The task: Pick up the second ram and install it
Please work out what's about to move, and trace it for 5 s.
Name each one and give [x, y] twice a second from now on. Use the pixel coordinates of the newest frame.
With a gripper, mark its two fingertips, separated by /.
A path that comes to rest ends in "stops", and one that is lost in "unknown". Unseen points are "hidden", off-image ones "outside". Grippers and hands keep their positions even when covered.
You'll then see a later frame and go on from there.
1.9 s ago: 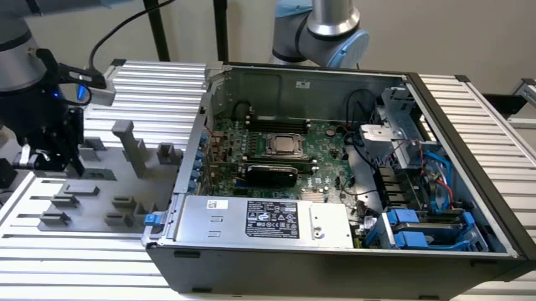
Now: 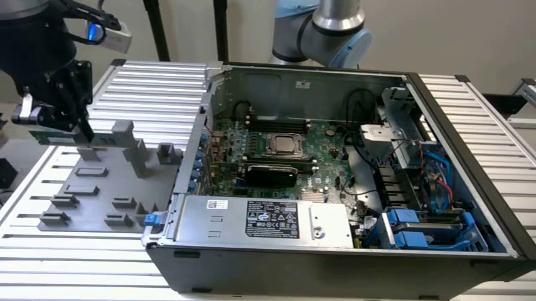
green RAM stick: [84, 139] [93, 128] [103, 116] [117, 111] [134, 111] [152, 110] [169, 111] [187, 111] [205, 110] [223, 112] [240, 113]
gripper: [89, 138]/[89, 138] [98, 127]/[98, 127] [109, 116]/[109, 116] [125, 113]/[125, 113] [143, 113]/[143, 113] [160, 113]/[160, 113] [178, 113]/[178, 113] [195, 113]/[195, 113] [213, 113]/[213, 113] [230, 114]/[230, 114] [246, 115]/[246, 115]

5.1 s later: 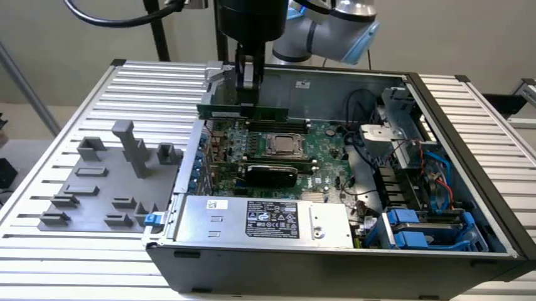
green RAM stick: [243, 113] [257, 114] [269, 114] [276, 113] [280, 113] [282, 114] [284, 116] [285, 119] stops
gripper: [249, 115]/[249, 115] [264, 116]/[264, 116] [275, 117]/[275, 117] [281, 115]/[281, 115] [284, 114]/[284, 114] [287, 115]/[287, 115] [288, 118]/[288, 118] stops

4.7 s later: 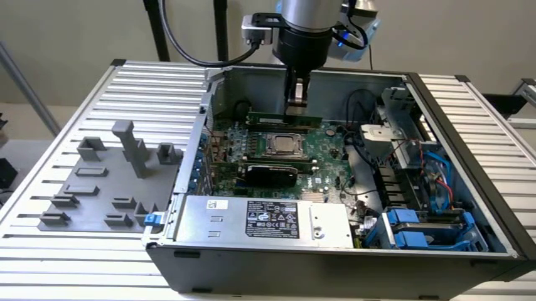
green RAM stick: [285, 120] [284, 122] [283, 123] [281, 125] [281, 128] [281, 134] [281, 141] [281, 146] [281, 150] stops
gripper: [289, 122]/[289, 122] [289, 122]/[289, 122] [288, 125]/[288, 125] [286, 126]/[286, 126] [285, 130]/[285, 130] [285, 133]/[285, 133] [286, 144]/[286, 144] [285, 148]/[285, 148] [285, 151]/[285, 151] stops

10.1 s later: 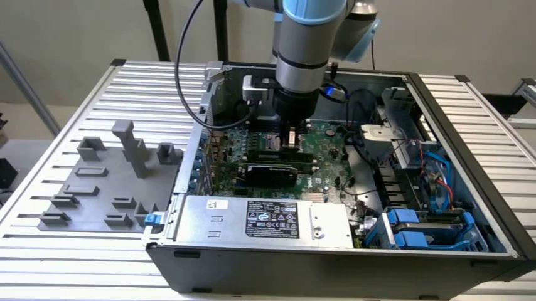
gripper: [284, 157]/[284, 157] [284, 157]/[284, 157] [284, 157]/[284, 157] [284, 138]/[286, 168] [284, 132]/[286, 163] [284, 151]/[284, 151] stops

